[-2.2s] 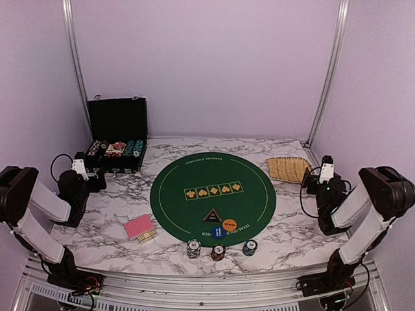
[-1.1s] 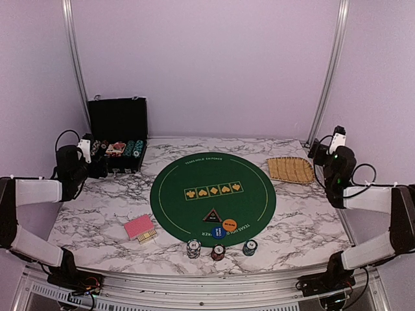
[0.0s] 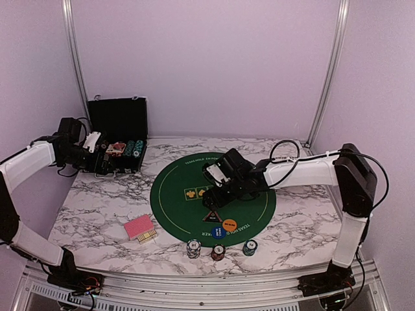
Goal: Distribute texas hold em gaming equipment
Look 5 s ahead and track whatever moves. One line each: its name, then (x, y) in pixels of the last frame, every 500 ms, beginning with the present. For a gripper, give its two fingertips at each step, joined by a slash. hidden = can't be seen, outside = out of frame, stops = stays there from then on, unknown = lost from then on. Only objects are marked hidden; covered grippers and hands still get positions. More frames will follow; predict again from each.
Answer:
black triangular all-in marker: (212, 216) (212, 216) (212, 216) (199, 211) (181, 204) (170, 201) stops
orange big blind button: (229, 225) (229, 225) (229, 225) (229, 225) (229, 225) (229, 225) (229, 225) (229, 225) (229, 225) (227, 219) (223, 211)
robot's right gripper: (204, 203)/(222, 192) (210, 217)/(226, 206) (210, 223)/(220, 215) (203, 218)/(208, 215) (185, 211)/(189, 208) (172, 206)/(176, 203) (170, 209)/(183, 197) (211, 208)/(228, 198) (233, 229)/(248, 219) (230, 234)/(244, 224) (227, 226)/(237, 220)

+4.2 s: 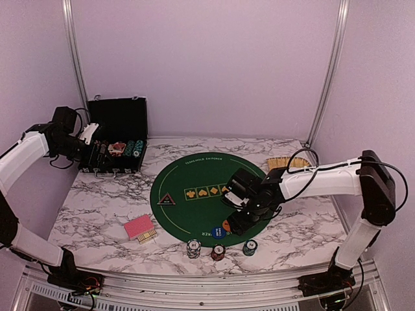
orange big blind button: (229, 225) (225, 216) (222, 208) (218, 200) hidden hidden hidden hidden (215, 166) stops
robot's right gripper: (232, 231)/(246, 221) (228, 232)/(241, 223) (227, 223)/(236, 217) (220, 206)/(228, 202) (215, 182)/(223, 180) (213, 170)/(221, 169) (214, 173)/(230, 170) (209, 225)/(224, 213) (209, 235)/(222, 222) (216, 235)/(226, 225) (237, 229)/(246, 221)

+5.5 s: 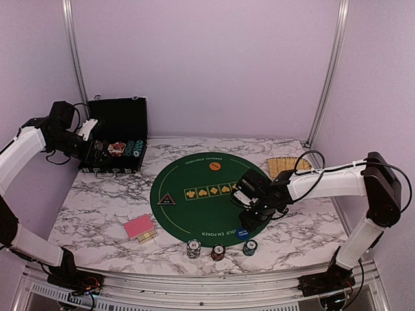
blue small blind button: (243, 233) (243, 233) hidden (252, 225) stops
robot's right gripper: (244, 226)/(253, 219) (234, 229)/(250, 217) (238, 237)/(253, 226) (245, 227)/(259, 218) (224, 226)/(240, 213) (190, 247)/(205, 227) (186, 251)/(200, 231) (187, 253)/(197, 238) (187, 254)/(196, 241) stops

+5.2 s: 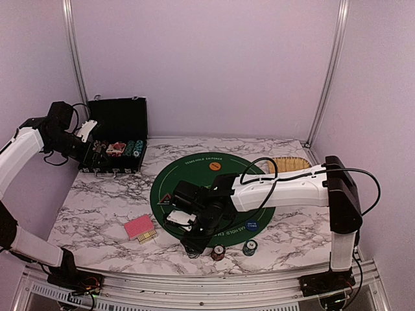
robot's right gripper: (188, 253)/(195, 242) (188, 254)/(195, 243) (189, 253)/(195, 244) (183, 243)/(189, 234) (169, 222)/(176, 215) (170, 216)/(177, 210) (166, 217)/(176, 209) (171, 210)/(182, 201) (183, 251)/(197, 230) (187, 257)/(199, 238) (186, 256)/(196, 240)

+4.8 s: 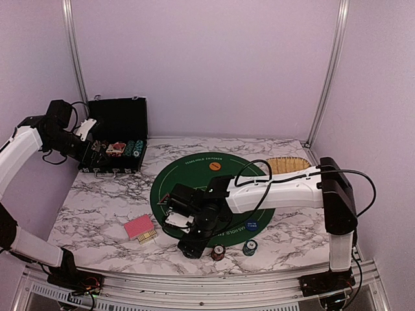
small stack of blue-white chips: hidden hidden hidden hidden (198, 216) (208, 191) (230, 162) (230, 166) (229, 169) hidden (229, 170)
robot's right gripper: (186, 257)/(196, 240) (187, 254)/(195, 242) (187, 254)/(194, 242) (188, 253)/(193, 244) (190, 244)/(196, 235) (205, 186)/(213, 180) (228, 165)/(236, 163) (225, 171)/(232, 169) (222, 170)/(235, 167) (204, 174)/(222, 164) (186, 245)/(200, 221)

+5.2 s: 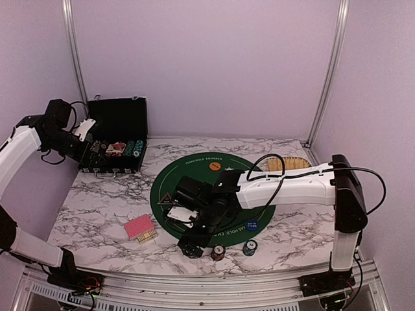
small stack of blue-white chips: (193, 250) hidden hidden hidden hidden hidden hidden (261, 210) stops
robot's right gripper: (185, 254)/(199, 232) (185, 255)/(194, 238) (186, 255)/(194, 240) (188, 256)/(194, 243) (189, 254)/(194, 245) (192, 245)/(197, 236) (237, 215)/(246, 210) (255, 209)/(263, 206) (255, 212)/(266, 208) (246, 203)/(264, 195) (212, 235)/(230, 216)

